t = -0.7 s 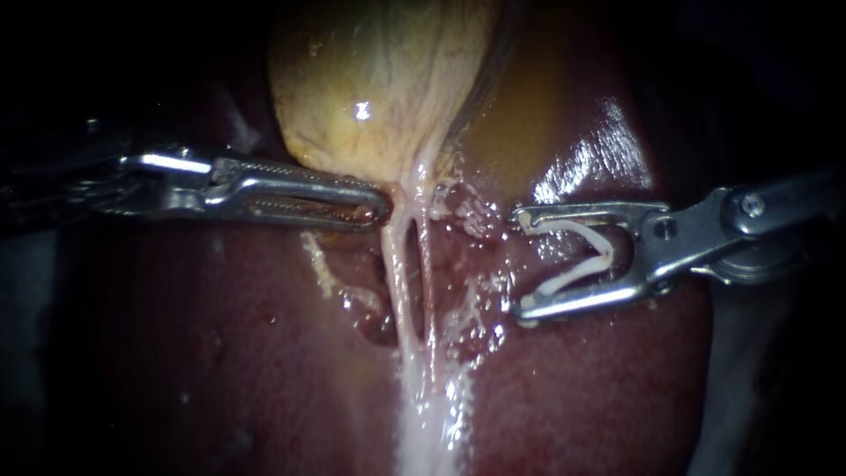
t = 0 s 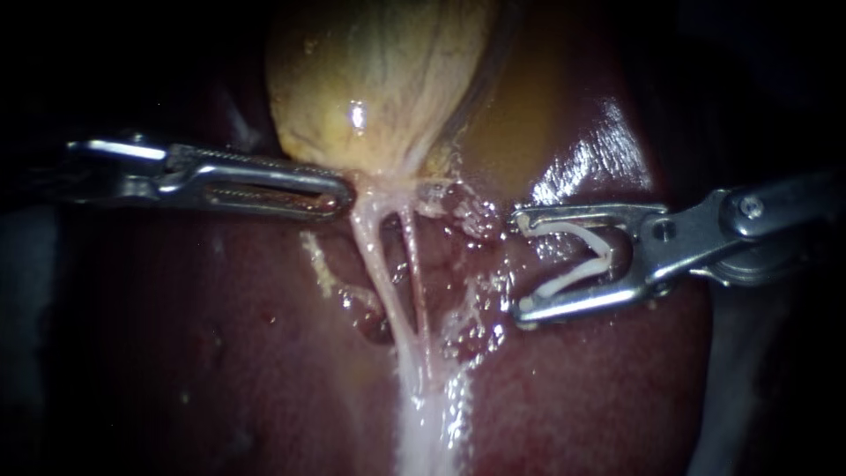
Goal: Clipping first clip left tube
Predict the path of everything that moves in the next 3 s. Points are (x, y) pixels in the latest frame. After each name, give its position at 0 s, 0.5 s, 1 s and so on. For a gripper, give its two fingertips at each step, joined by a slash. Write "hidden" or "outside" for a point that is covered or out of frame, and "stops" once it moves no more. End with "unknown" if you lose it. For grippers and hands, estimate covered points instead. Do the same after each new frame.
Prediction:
white surgical clip: (570, 259) (568, 260) (512, 265) (455, 270) (413, 282) (393, 323) (389, 336)
left gripper: (353, 193)/(348, 208) (316, 168)/(312, 184) (319, 169)/(315, 185) (322, 171)/(317, 187) (325, 173)/(319, 189) stops
right gripper: (514, 218)/(517, 319) (512, 221)/(514, 320) (458, 226)/(456, 323) (404, 231)/(398, 325) (368, 244)/(357, 336) (342, 290)/(338, 375) (335, 306)/(334, 388)

